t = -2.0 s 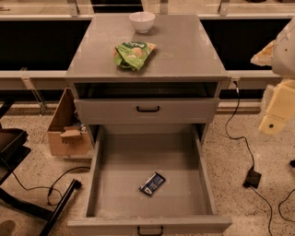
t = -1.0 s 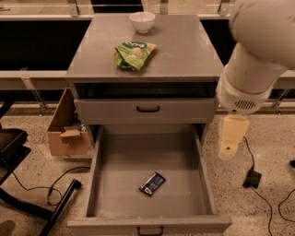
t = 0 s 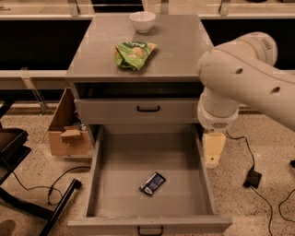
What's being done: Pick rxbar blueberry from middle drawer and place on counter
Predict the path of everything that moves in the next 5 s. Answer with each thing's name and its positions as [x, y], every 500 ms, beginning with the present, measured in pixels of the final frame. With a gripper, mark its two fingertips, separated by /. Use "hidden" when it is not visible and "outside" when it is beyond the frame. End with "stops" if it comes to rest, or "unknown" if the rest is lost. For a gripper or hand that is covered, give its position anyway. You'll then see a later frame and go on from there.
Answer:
robot gripper: [211, 166]/[204, 105] [209, 173]/[195, 120] [206, 178]/[187, 130] [203, 182]/[183, 136] [201, 183]/[180, 137] [195, 182]/[173, 141] [191, 184]/[166, 147] [188, 189]/[162, 155] [183, 192]/[155, 161] [180, 194]/[150, 165] [175, 196]/[143, 169]

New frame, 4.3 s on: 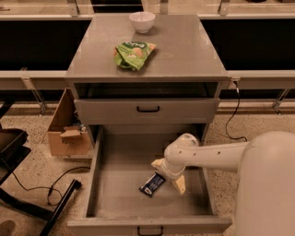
dark blue rxbar blueberry bar: [153, 184] [153, 184] [153, 184] [153, 184] [152, 184] [152, 185] [152, 186] [152, 186] [153, 184] [159, 180] [172, 159]
robot gripper: [182, 194]/[152, 164] [177, 195]/[145, 168] [172, 196]/[141, 170] [168, 195]/[140, 173] [164, 193]/[142, 177] [160, 191]/[146, 180] [159, 191]/[148, 181] [160, 191]/[148, 181] [162, 189]/[149, 179] [169, 185]/[156, 172] [181, 166]/[167, 150]

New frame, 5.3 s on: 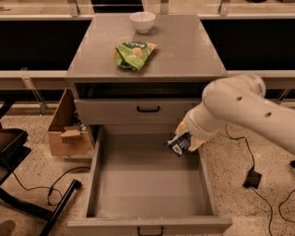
dark blue rxbar blueberry bar: [182, 142] [195, 115] [203, 99] [209, 89] [214, 78] [219, 62] [213, 54] [204, 45] [203, 39] [202, 37] [201, 44]
robot gripper: [191, 150]/[177, 133] [205, 124]/[190, 107] [213, 109]/[198, 91] [218, 98]/[203, 80] [223, 87]/[208, 70] [228, 70]/[213, 54] [221, 61]/[208, 47] [212, 51]/[200, 37] [210, 45]/[199, 31] [211, 43]/[198, 24] [215, 47]/[196, 16]

